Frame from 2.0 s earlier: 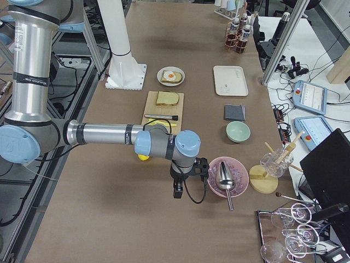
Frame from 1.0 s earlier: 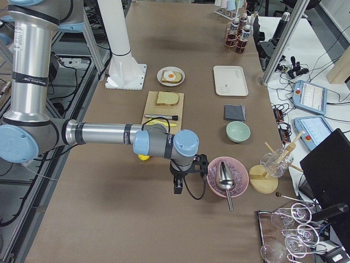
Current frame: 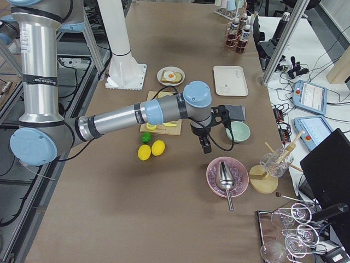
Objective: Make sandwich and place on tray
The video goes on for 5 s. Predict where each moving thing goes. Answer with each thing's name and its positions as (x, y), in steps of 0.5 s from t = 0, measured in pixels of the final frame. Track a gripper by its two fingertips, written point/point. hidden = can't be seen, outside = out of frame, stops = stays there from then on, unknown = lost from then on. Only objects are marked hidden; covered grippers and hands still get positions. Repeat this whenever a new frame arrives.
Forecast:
plain bread slice: (167, 99) (167, 99) (167, 99) (167, 99) (167, 99) (167, 99) (167, 99) (167, 99) (168, 95) (169, 90) (170, 86)
robot's left gripper: outside (209, 5)/(205, 10) (204, 21)/(201, 25) (199, 34)/(197, 39) stops
robot's right gripper: (200, 133)/(206, 151) (204, 119)/(207, 135) (198, 103)/(197, 117) (187, 97)/(183, 109) (176, 96)/(173, 107) (172, 99)/(170, 108) (170, 101)/(169, 107) (169, 102)/(168, 108) (169, 103)/(168, 106) (170, 99)/(169, 100) (174, 86)/(173, 87)

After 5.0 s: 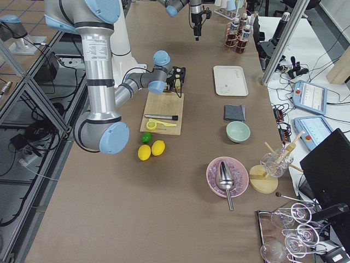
plain bread slice: (170, 87) (170, 81) (170, 76) (171, 73) hidden hidden hidden (171, 73) stops
robot's left gripper: (199, 37)/(197, 41) (199, 37)/(197, 41) (199, 37)/(197, 41) (199, 37)/(197, 41) (199, 37)/(196, 42) (199, 37)/(196, 42) (193, 43)/(191, 47) (186, 49)/(184, 53) (177, 56)/(175, 61) (175, 63)/(173, 67) (175, 67)/(173, 70)
robot's right gripper: (173, 87)/(173, 88) (174, 76)/(174, 77) (170, 74)/(169, 75) (170, 74)/(170, 75) (172, 76)/(172, 77) (181, 73)/(180, 83) (197, 86)/(196, 98) (211, 115)/(213, 127) (207, 151)/(213, 168) (193, 176)/(199, 196) (191, 178)/(196, 198)

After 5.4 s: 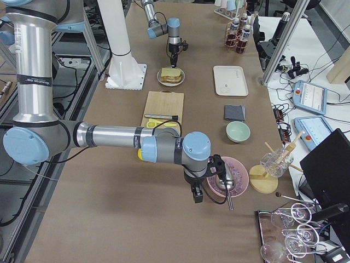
plain bread slice: (171, 73) (172, 72) (185, 69) (207, 63) (219, 65) (227, 70) (231, 74) (230, 77) stops
round white plate: (171, 77) (172, 76) (185, 72) (207, 66) (219, 69) (227, 73) (231, 77) (230, 81) stops
bread slice with fried egg: (171, 77) (173, 76) (186, 72) (208, 66) (219, 69) (228, 73) (232, 77) (231, 81) stops
robot's left gripper: (174, 68)/(173, 70) (173, 69)/(173, 70) (184, 63)/(184, 63) (206, 58)/(206, 58) (225, 59)/(225, 59) (231, 64)/(231, 64) (230, 66)/(230, 68) (231, 60)/(232, 65) (217, 45)/(217, 50) (204, 23)/(202, 28) outside/(200, 2)
robot's right gripper: (191, 178)/(196, 198) (191, 178)/(196, 199) (190, 179)/(195, 200) (188, 182)/(193, 203) (188, 182)/(193, 203) (190, 183)/(194, 203) (189, 184)/(193, 205) (188, 186)/(191, 207) (186, 187)/(190, 208) (185, 188)/(188, 209) (183, 189)/(186, 210)

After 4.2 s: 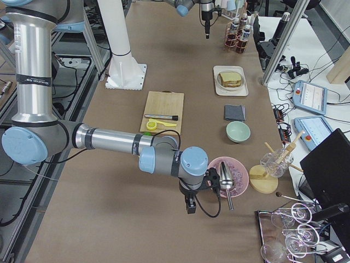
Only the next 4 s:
robot's left gripper: (208, 35)/(208, 40) (204, 10)/(200, 15) outside outside outside outside stops
robot's right gripper: (186, 187)/(189, 208) (184, 189)/(187, 210) (183, 190)/(186, 211) (182, 191)/(185, 212) (181, 191)/(183, 213) (181, 191)/(183, 212) (180, 191)/(183, 212) (180, 191)/(182, 212) (182, 189)/(185, 210)

